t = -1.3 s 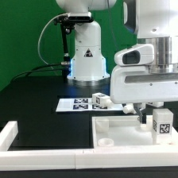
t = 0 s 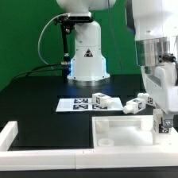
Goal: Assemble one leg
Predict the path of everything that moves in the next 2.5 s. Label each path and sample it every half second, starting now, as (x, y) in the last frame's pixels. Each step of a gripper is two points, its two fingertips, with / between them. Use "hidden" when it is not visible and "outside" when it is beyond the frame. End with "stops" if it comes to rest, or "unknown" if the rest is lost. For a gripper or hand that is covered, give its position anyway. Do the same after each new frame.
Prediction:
white table leg with marker tags: (162, 127) (163, 127) (163, 127) (163, 127) (157, 127) (150, 127)
white square tabletop: (132, 135) (132, 135) (132, 135) (132, 135) (128, 133) (123, 131)
gripper: (163, 121)/(167, 125) (158, 120)/(173, 126) (154, 120)/outside (148, 123)/outside (154, 123)/(169, 124) (144, 122)/(157, 125)

